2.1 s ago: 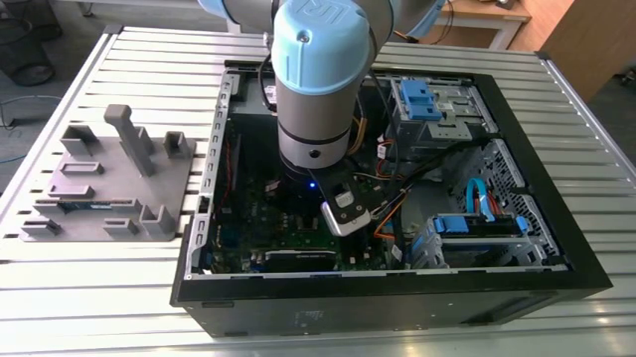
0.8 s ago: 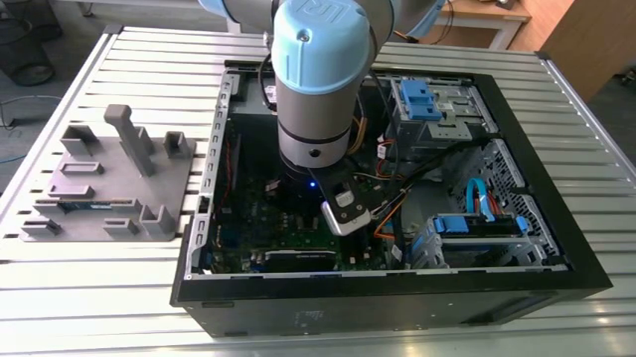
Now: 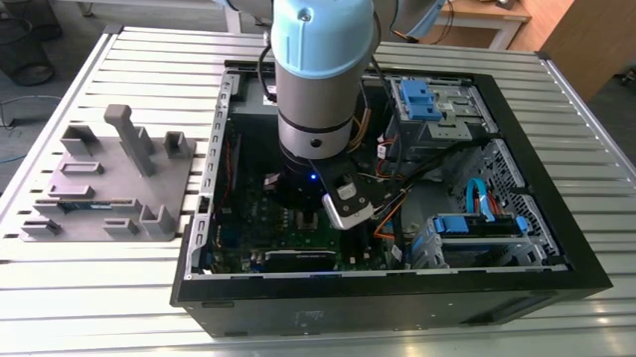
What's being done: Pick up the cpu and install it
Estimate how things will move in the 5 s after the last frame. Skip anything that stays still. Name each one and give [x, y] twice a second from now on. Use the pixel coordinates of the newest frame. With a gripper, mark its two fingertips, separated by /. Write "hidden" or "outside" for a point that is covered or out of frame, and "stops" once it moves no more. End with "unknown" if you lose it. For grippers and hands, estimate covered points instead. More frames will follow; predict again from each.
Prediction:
gripper: [314, 223]/[314, 223] [314, 219]/[314, 219] [315, 218]/[314, 218] [315, 217]/[314, 217] [315, 217]/[314, 217] [317, 217]/[317, 217] [322, 215]/[322, 215] [326, 213]/[325, 213] stops

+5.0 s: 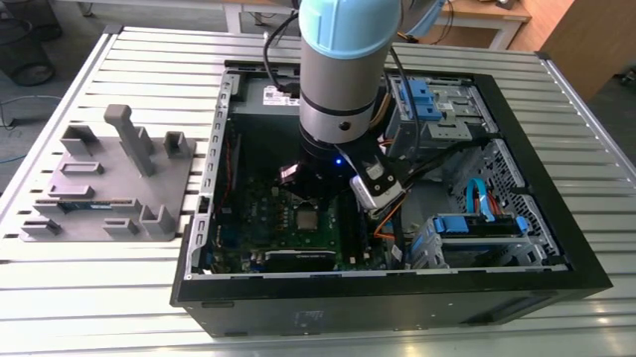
gripper: [328, 211]/[328, 211] [328, 211]/[327, 211] [328, 211]/[327, 211] [328, 210]/[327, 210] [327, 207]/[327, 207] [328, 204]/[327, 204] [331, 203]/[330, 203] [336, 202]/[336, 202] [342, 202]/[342, 202] [344, 199]/[344, 200] [344, 197]/[344, 197]

